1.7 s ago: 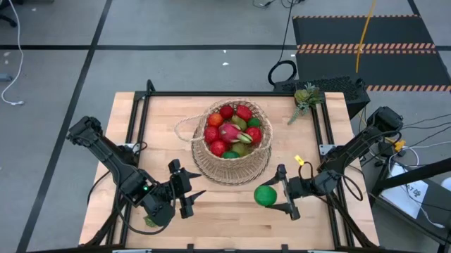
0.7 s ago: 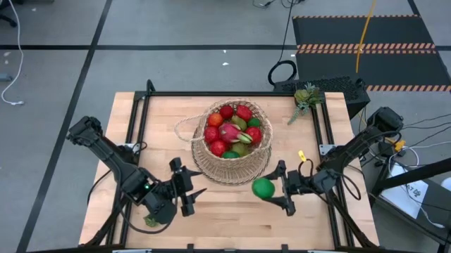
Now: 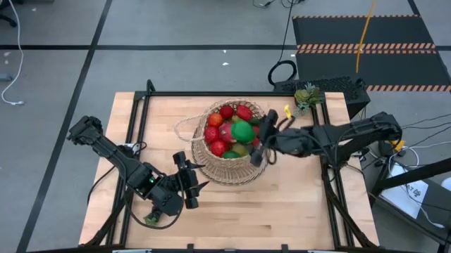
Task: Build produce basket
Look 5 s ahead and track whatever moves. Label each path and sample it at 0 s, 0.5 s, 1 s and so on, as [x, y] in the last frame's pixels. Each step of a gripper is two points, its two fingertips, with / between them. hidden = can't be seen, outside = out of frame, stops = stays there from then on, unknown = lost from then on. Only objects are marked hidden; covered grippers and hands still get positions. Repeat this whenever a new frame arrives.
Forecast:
green lime: [242, 131] [247, 130] [251, 122] stops
dark grape bunch: [157, 207] [157, 207] [157, 207] [157, 207] [157, 207] [157, 207] [157, 207] [157, 207] [159, 206] [163, 202] [177, 195]
robot's left gripper: [205, 166]/[209, 180] [205, 168]/[209, 183] [203, 169]/[207, 184] [186, 181]/[190, 195] [162, 202]/[167, 214] [144, 211]/[149, 222] [146, 215]/[149, 227] [151, 213]/[155, 225] [152, 216]/[154, 221] [159, 213]/[159, 213] [176, 206]/[176, 206]
robot's right gripper: [237, 142]/[244, 125] [243, 133]/[252, 116] [244, 149]/[251, 126] [264, 209]/[263, 183] [268, 216]/[265, 191] stops

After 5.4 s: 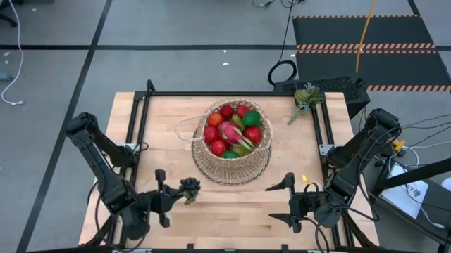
dark grape bunch: [190, 189] [200, 187] [207, 186] [214, 195] [217, 200] [217, 201] [219, 202] [219, 201] [219, 200] [220, 199] [224, 185]
robot's left gripper: [187, 192]/[187, 193] [196, 189]/[197, 189] [204, 187]/[204, 188] [212, 194]/[212, 195] [214, 199]/[214, 199] [215, 199]/[214, 200] [215, 200]/[215, 200] [215, 200]/[215, 201] [216, 203]/[216, 204] [216, 203]/[216, 203] [222, 188]/[222, 188]

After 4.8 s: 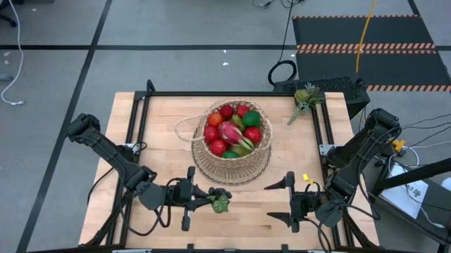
dark grape bunch: [220, 199] [233, 161] [234, 135] [240, 129] [240, 131] [239, 133] [239, 140] [240, 148] stops
robot's left gripper: [218, 200]/[218, 200] [230, 162]/[230, 163] [231, 124]/[232, 124] [241, 126]/[242, 127] [249, 122]/[249, 123] [240, 135]/[240, 136] [226, 138]/[228, 144] [223, 149]/[225, 158] [198, 153]/[202, 163] [182, 154]/[184, 160] [181, 160]/[181, 161]
robot's right gripper: [267, 213]/[265, 189] [267, 212]/[265, 189] [265, 208]/[264, 185] [266, 208]/[264, 185] [266, 208]/[264, 185] [266, 208]/[264, 185] [266, 207]/[265, 184] [266, 209]/[265, 184] [274, 194]/[274, 173] [280, 179]/[280, 169] [283, 175]/[283, 174]

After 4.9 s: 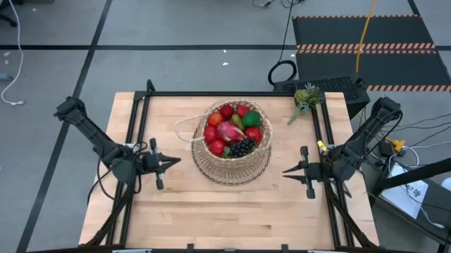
robot's right gripper: [283, 174]/[283, 172] [279, 173]/[279, 173] [278, 171]/[278, 171] [280, 171]/[280, 171] [284, 166]/[284, 166] [287, 165]/[287, 165] [287, 166]/[287, 166] [285, 162]/[285, 162] [284, 156]/[284, 156] stops

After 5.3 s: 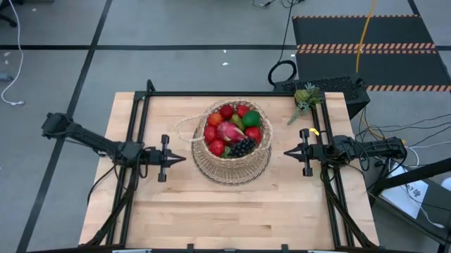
robot's left gripper: [186, 160]/[186, 160] [184, 157]/[184, 157] [178, 155]/[178, 155] stops

